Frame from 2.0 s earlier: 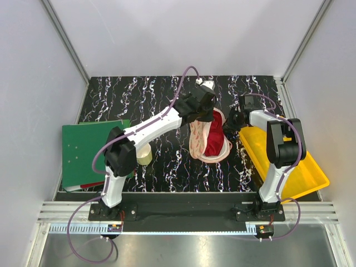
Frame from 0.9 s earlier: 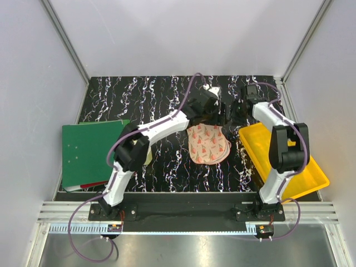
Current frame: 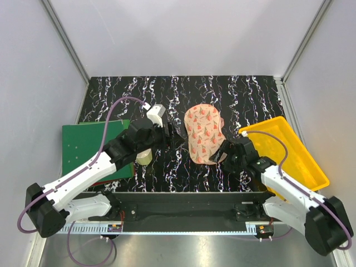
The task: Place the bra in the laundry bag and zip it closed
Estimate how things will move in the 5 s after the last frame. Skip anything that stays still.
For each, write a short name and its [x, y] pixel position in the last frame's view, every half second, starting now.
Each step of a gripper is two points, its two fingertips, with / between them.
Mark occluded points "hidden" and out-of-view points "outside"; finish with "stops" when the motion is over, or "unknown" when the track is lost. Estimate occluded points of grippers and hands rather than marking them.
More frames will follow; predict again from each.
pink floral laundry bag: [205, 133] [202, 127] [195, 109] [195, 109] [195, 109] [199, 113] stops
robot's left gripper: [171, 138]/[184, 140] [170, 137]/[184, 139] [167, 115]/[182, 111] [161, 99]/[163, 97] [167, 89]/[167, 89] [172, 108]/[172, 108] [165, 118]/[165, 118] [162, 134]/[173, 129] [171, 119]/[181, 114] [178, 113]/[181, 110] [177, 119]/[177, 119]
robot's right gripper: [210, 159]/[224, 167] [215, 143]/[225, 149] [216, 107]/[228, 112] [217, 106]/[231, 112] [216, 108]/[230, 115] [216, 118]/[229, 126] [211, 130]/[225, 137] [201, 139]/[214, 145] [198, 135]/[210, 142] [195, 133]/[207, 140] [193, 130]/[202, 140]

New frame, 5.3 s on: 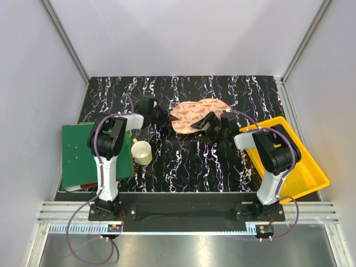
robot's left gripper: [177, 119]/[177, 119] [179, 119]/[179, 119] [172, 124]/[179, 119] [155, 131]/[164, 129] [165, 141]/[175, 141] [167, 140]/[177, 140] [177, 132]/[185, 134] [182, 126]/[190, 128] [183, 126]/[184, 126] [184, 130]/[184, 130] [189, 135]/[189, 135]
robot's right gripper: [192, 126]/[199, 137] [195, 120]/[198, 130] [197, 126]/[197, 126] [196, 124]/[196, 124] [195, 122]/[195, 122] [195, 122]/[195, 122] [194, 120]/[194, 120] [193, 120]/[193, 120] [193, 121]/[193, 121] [197, 123]/[197, 123] [200, 124]/[200, 124]

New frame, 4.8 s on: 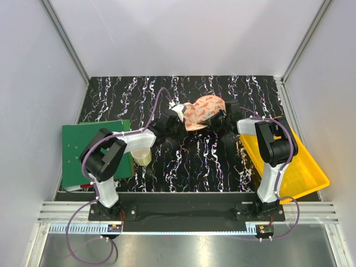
pink floral laundry bag: [203, 112] [204, 112] [206, 114] [205, 115] [205, 114] [207, 113] [208, 112] [207, 111] [207, 112] [207, 113] [210, 111]
robot's left gripper: [187, 134]/[187, 134] [190, 135]/[190, 135] [194, 140]/[194, 140] [192, 143]/[192, 143] [193, 142]/[193, 142] [180, 144]/[191, 145] [189, 138]/[197, 139] [192, 132]/[196, 132] [193, 133]/[193, 133] [183, 135]/[183, 135] [189, 137]/[189, 137]
robot's right gripper: [200, 125]/[200, 125] [205, 125]/[210, 135] [195, 127]/[200, 136] [196, 134]/[196, 134] [199, 135]/[199, 135] [202, 131]/[202, 131] [201, 129]/[201, 129] [200, 128]/[200, 128] [199, 129]/[199, 129] [199, 132]/[199, 132] [204, 126]/[210, 135]

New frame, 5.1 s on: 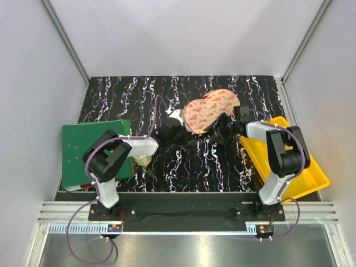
pink floral laundry bag: [211, 111] [212, 110] [213, 109] [213, 109] [212, 108] [212, 108] [212, 108] [211, 109] [207, 108] [205, 106] [202, 106]
robot's left gripper: [192, 138]/[192, 138] [193, 137]/[200, 137] [190, 136]/[199, 136] [188, 135]/[198, 136] [188, 132]/[197, 134] [192, 131]/[198, 131] [192, 129]/[195, 129] [189, 130]/[189, 130] [192, 132]/[192, 132] [203, 138]/[203, 138] [186, 134]/[186, 134]
robot's right gripper: [205, 130]/[211, 140] [203, 128]/[208, 138] [202, 125]/[206, 135] [203, 128]/[204, 133] [203, 126]/[203, 127] [202, 126]/[202, 126] [202, 125]/[202, 125] [203, 127]/[203, 127] [204, 118]/[207, 122] [207, 128]/[211, 135] [210, 128]/[210, 128]

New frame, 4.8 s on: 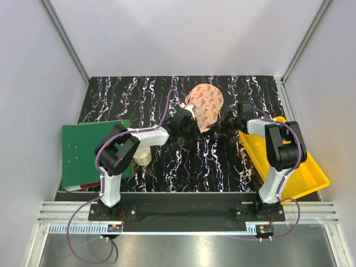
pink floral laundry bag: [205, 106] [197, 107] [203, 117] [210, 116] [207, 116] [201, 114] [196, 113] [195, 110] [194, 108] stops
robot's left gripper: [202, 136]/[202, 136] [184, 134]/[184, 134] [200, 137]/[200, 137] [200, 137]/[200, 137] [198, 138]/[198, 138] [195, 143]/[195, 143] [180, 135]/[180, 135] [190, 139]/[193, 139] [185, 125]/[190, 127] [183, 127]/[190, 129] [187, 126]/[188, 126]
robot's right gripper: [208, 128]/[208, 128] [209, 123]/[209, 123] [209, 128]/[215, 136] [212, 129]/[223, 139] [204, 136]/[212, 148] [202, 137]/[204, 141] [208, 134]/[208, 134] [207, 122]/[207, 122] [206, 126]/[206, 126] stops

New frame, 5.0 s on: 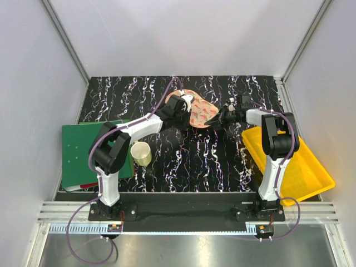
pink floral laundry bag: [192, 108] [191, 109] [195, 111] [192, 112] [194, 114] [197, 115] [199, 113] [201, 110] stops
robot's left gripper: [187, 126]/[188, 126] [188, 127]/[188, 127] [198, 125]/[198, 125] [188, 130]/[188, 130] [178, 125]/[178, 125] [191, 130]/[191, 130] [192, 131]/[192, 131] [177, 129]/[177, 129] [187, 131]/[189, 131] [173, 132]/[181, 132] [176, 131]/[186, 132]
robot's right gripper: [206, 125]/[206, 125] [205, 120]/[210, 129] [203, 122]/[208, 135] [204, 126]/[204, 126] [209, 110]/[213, 116] [205, 119]/[211, 129] [198, 124]/[198, 124] [203, 112]/[206, 117] [204, 118]/[212, 127] [193, 125]/[197, 131] [195, 124]/[195, 124]

